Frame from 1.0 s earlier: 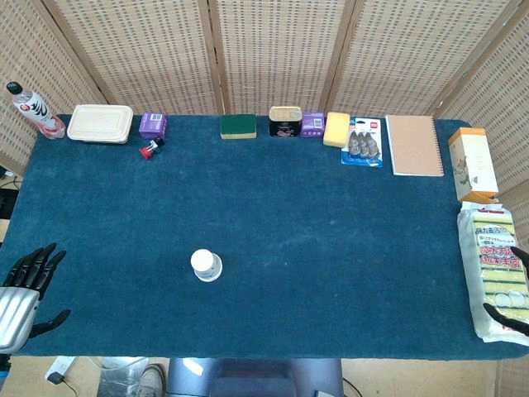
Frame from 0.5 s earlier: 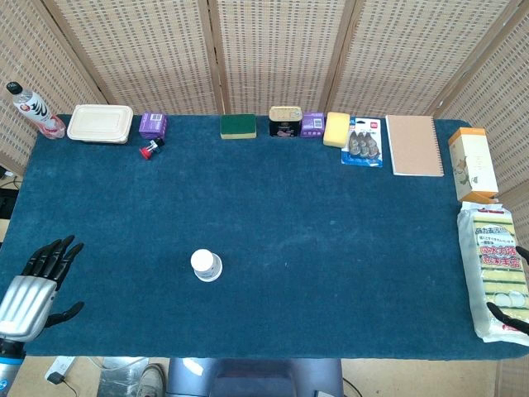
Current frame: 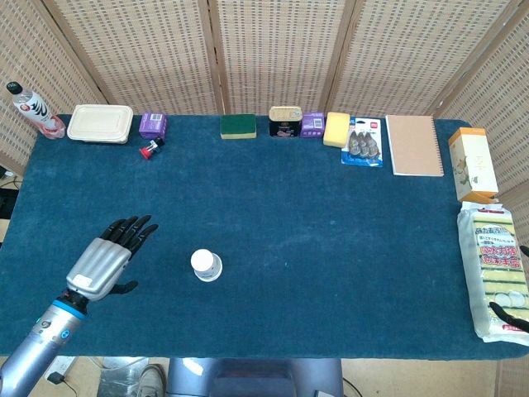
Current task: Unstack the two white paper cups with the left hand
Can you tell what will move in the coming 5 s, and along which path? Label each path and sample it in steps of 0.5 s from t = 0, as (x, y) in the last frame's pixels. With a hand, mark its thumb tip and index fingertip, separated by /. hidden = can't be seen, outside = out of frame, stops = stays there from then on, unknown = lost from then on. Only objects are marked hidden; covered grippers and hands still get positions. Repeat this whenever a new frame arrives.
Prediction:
white paper cup: (206, 264) (206, 264) (206, 264) (206, 264) (204, 261) (186, 246) (165, 249) (162, 253) (171, 256) (176, 256) (178, 256)
left robot hand: (136, 283)/(157, 226) (179, 281)/(203, 235) (190, 277)/(209, 240) (195, 275)/(210, 243) (193, 271)/(207, 241) (173, 259)/(183, 227) (150, 259)/(160, 229) (149, 264)/(159, 234) (158, 266)/(168, 237) (164, 266)/(177, 227) (167, 267)/(182, 214)

